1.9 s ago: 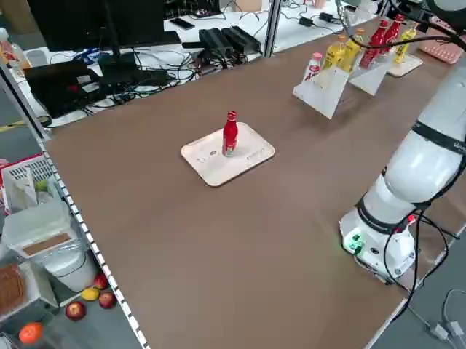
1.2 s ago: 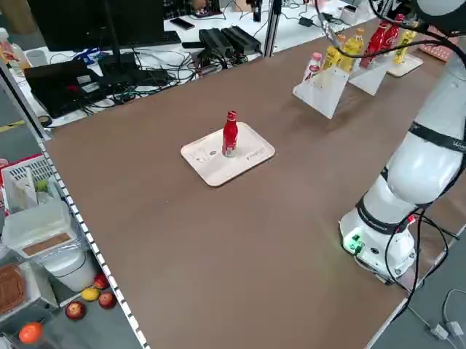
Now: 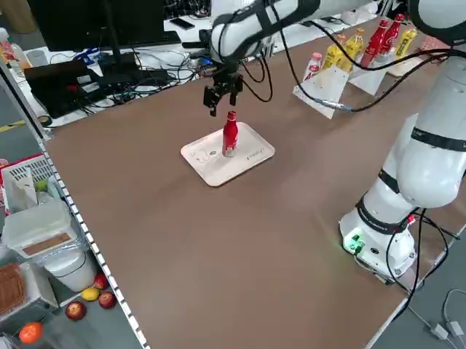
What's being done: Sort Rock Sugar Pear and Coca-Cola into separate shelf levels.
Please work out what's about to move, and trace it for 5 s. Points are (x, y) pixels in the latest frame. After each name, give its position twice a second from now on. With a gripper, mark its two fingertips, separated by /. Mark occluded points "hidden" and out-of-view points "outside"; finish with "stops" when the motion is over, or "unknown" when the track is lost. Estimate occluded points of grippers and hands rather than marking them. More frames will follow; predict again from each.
red Coca-Cola bottle: (230, 135) (230, 135) (228, 135) (236, 125) (285, 80) (327, 44) (339, 45) (352, 47) (358, 49) (355, 51) (353, 53)
yellow pear drink bottle: (405, 44) (405, 44) (405, 44) (405, 44) (405, 44) (404, 43) (402, 41) (400, 38) (399, 36) hidden hidden
left gripper: (213, 116)/(233, 105) (221, 122)/(237, 114) (224, 119)/(236, 114) (235, 105)/(243, 103) (287, 58)/(295, 56) (332, 20)/(338, 19) (344, 23)/(351, 22) (356, 27)/(363, 25) (362, 29)/(369, 28) (359, 32)/(366, 30) (356, 34)/(365, 31)
right gripper: outside (410, 23)/(424, 22) (410, 24)/(422, 23) (411, 24)/(419, 24) (410, 25)/(419, 25) (410, 25)/(417, 25) (407, 22)/(415, 22) (405, 20)/(413, 20) (404, 18)/(411, 18) outside outside

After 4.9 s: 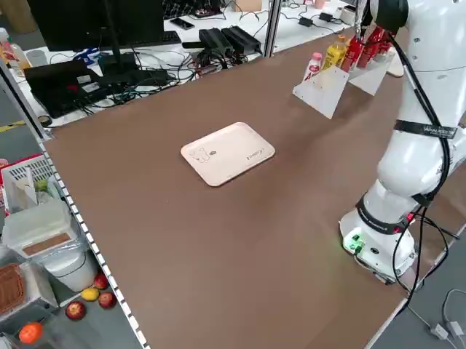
left gripper: (356, 34)/(364, 32) (355, 33)/(368, 29) (341, 27)/(358, 22) (309, 15)/(328, 8) outside outside outside outside outside outside outside

